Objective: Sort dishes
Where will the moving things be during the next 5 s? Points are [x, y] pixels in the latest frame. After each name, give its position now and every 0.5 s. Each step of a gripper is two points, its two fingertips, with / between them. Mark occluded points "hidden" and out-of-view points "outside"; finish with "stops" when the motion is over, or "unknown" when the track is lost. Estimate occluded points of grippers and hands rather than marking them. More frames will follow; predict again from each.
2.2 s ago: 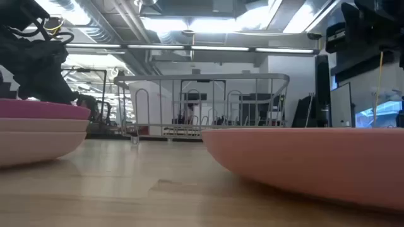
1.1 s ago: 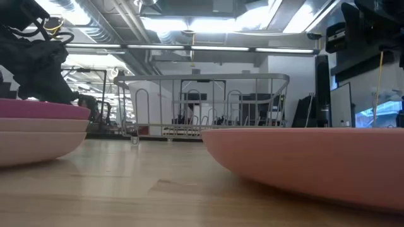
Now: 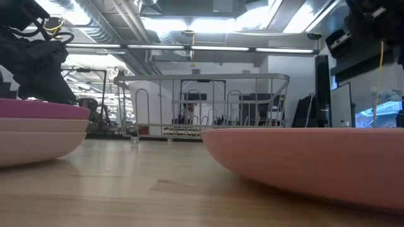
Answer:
robot's left gripper: [71, 106]/[75, 101] [71, 106]/[75, 101] [71, 106]/[75, 101] [71, 107]/[75, 101] [69, 108]/[78, 99] [78, 100]/[87, 89] [88, 90]/[95, 78] [111, 73]/[114, 58] [122, 13]/outside [145, 8]/outside outside

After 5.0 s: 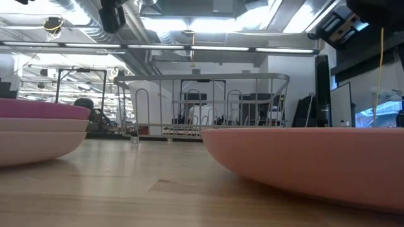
large pink plate: [379, 167] [379, 167] [379, 167] [379, 167] [379, 167] [379, 167] [379, 167] [379, 167] [377, 167] [370, 165] [361, 156]
robot's left gripper: outside outside outside outside [183, 53]/[190, 15] [219, 21]/outside [228, 22]/outside [232, 62]/[218, 53] [234, 103]/[212, 119] [218, 113]/[192, 130] [215, 137]/[190, 155]
robot's right gripper: outside outside outside outside outside outside outside [402, 84]/[387, 92] [401, 79]/[386, 88] [396, 79]/[382, 88] [371, 80]/[360, 87]

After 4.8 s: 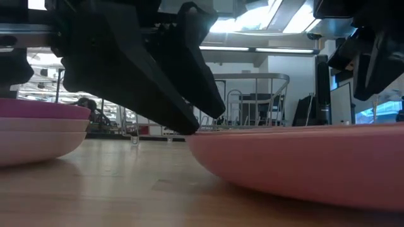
large pink plate: [365, 164] [356, 145] [347, 126] [338, 107] [337, 106] [341, 114] [346, 123] [350, 132] [354, 140] [359, 146] [364, 163]
small orange plate: [350, 145] [343, 127] [336, 109] [328, 91] [328, 90] [332, 98] [337, 107] [340, 115] [343, 123] [348, 129] hidden
robot's left gripper: [217, 115]/[194, 130] [215, 142]/[192, 160] [213, 149]/[190, 168] [215, 147]/[193, 165] [215, 147]/[193, 165] [215, 145]/[193, 163] [216, 145]/[194, 163] [216, 145]/[194, 163] [217, 143]/[195, 162] [218, 142]/[194, 162] [208, 146]/[177, 171]
robot's right gripper: [373, 81]/[362, 89] [382, 77]/[371, 86] [401, 26]/[388, 38] outside/[391, 16] outside outside/[386, 20] outside outside outside outside/[393, 79] [400, 75]/[383, 82]

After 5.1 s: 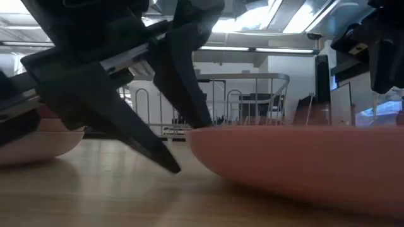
large pink plate: [365, 166] [362, 167] [360, 122] [343, 77] [341, 72] [338, 67] [325, 56] [314, 64] [325, 61] [328, 60] [320, 67]
robot's left gripper: [209, 142]/[178, 168] [214, 135]/[186, 160] [216, 131]/[188, 156] [222, 91]/[201, 118] [213, 69]/[197, 95] [226, 76]/[214, 98] [207, 58]/[185, 79] [120, 57]/[69, 86] outside outside outside
robot's right gripper: [399, 75]/[382, 81] outside outside outside outside/[403, 190] outside outside/[403, 187] outside/[401, 186] outside outside outside

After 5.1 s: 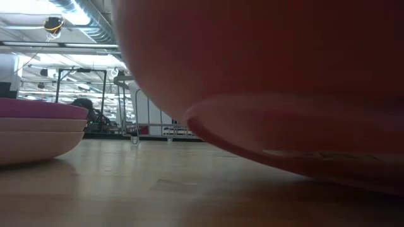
large pink plate: [319, 68] [318, 68] [328, 115] [341, 173] stops
small orange plate: hidden hidden hidden [285, 38] [282, 16] [271, 22] [270, 25] [271, 28] [273, 30] [280, 30] [287, 30]
robot's left gripper: outside [218, 27]/[192, 28] [200, 24]/[192, 27] [206, 30]/[204, 31] [222, 20]/[222, 20] [225, 20]/[225, 20] [225, 23]/[225, 23] [217, 21]/[217, 21] [218, 21]/[217, 21] [219, 18]/[219, 18] [222, 13]/[221, 13]
robot's right gripper: outside outside/[398, 181] outside/[382, 152] [356, 81]/[340, 87] [334, 28]/[324, 34] outside/[306, 1] outside outside outside outside outside

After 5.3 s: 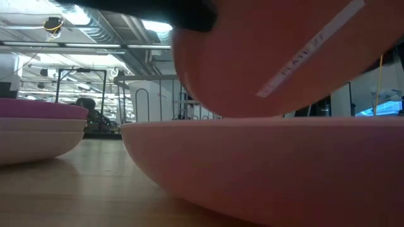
large pink plate: [341, 173] [338, 168] [335, 162] stops
small orange plate: [292, 30] [278, 18] [265, 6] hidden hidden [285, 0] [273, 21] [266, 56] [261, 77] [258, 84] [256, 90]
robot's left gripper: [225, 17]/[223, 17] outside/[218, 8] outside outside outside outside outside outside outside stops
robot's right gripper: outside outside outside outside outside outside outside [268, 19]/[268, 19] [259, 36]/[259, 36] [257, 45]/[257, 46] [256, 44]/[257, 49]

